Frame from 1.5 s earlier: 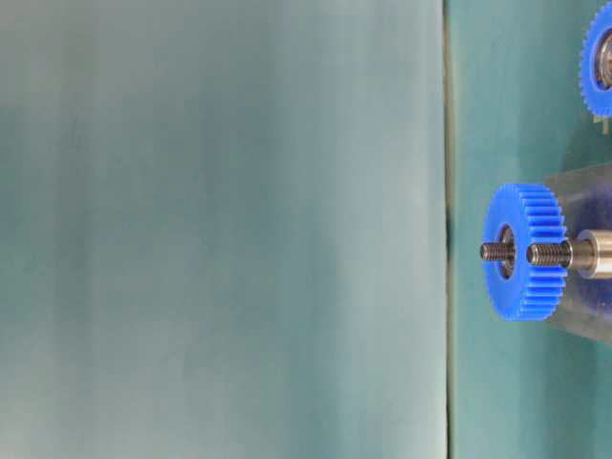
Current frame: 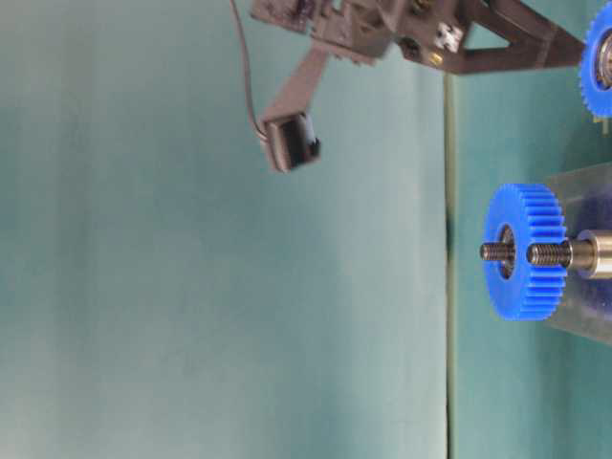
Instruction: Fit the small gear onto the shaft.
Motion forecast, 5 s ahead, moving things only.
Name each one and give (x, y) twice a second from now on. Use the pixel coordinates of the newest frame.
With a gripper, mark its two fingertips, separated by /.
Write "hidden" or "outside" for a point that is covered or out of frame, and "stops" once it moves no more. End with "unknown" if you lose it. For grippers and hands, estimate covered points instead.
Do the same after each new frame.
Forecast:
small blue gear: (608, 59) (609, 58) (609, 56) (590, 105) (558, 189) (532, 257) (532, 258) (533, 259) (533, 259) (554, 253) (554, 254)
black robot gripper: (589, 54)/(585, 48) (599, 53)/(596, 45) (608, 51)/(607, 43) (589, 100)/(588, 91) (550, 184)/(546, 175) (518, 253)/(512, 243) (517, 255)/(512, 246) (519, 258)/(503, 233) (518, 259)/(503, 233) (489, 265)/(474, 241) (496, 267)/(492, 260)

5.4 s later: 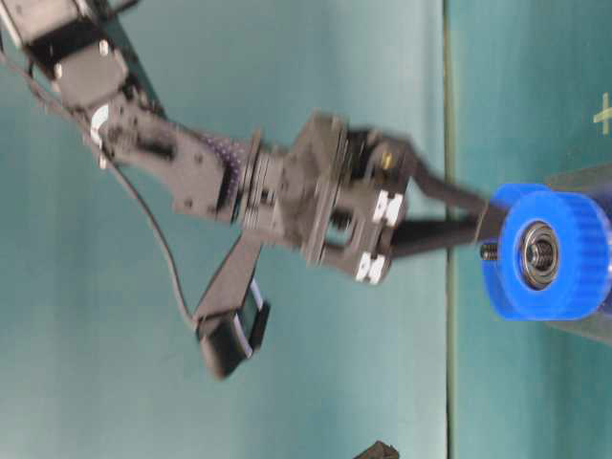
black robot gripper: (512, 223)/(508, 216) (458, 247)/(454, 241) (505, 274)/(500, 267) (550, 172)/(546, 166) (529, 226)/(526, 219) (509, 266)/(505, 258) (533, 213)/(528, 207) (513, 261)/(509, 254) (542, 219)/(538, 213) (506, 186)/(503, 180) (499, 242)/(495, 235)

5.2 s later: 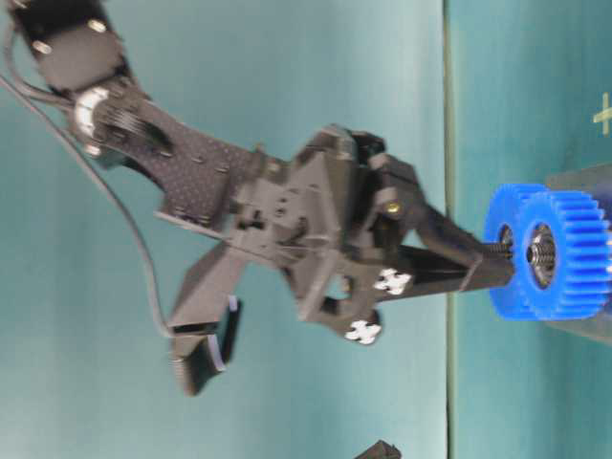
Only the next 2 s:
black robot gripper: (514, 273)/(511, 266) (533, 198)/(530, 192) (520, 193)/(516, 186) (522, 246)/(519, 238) (461, 190)/(457, 184)

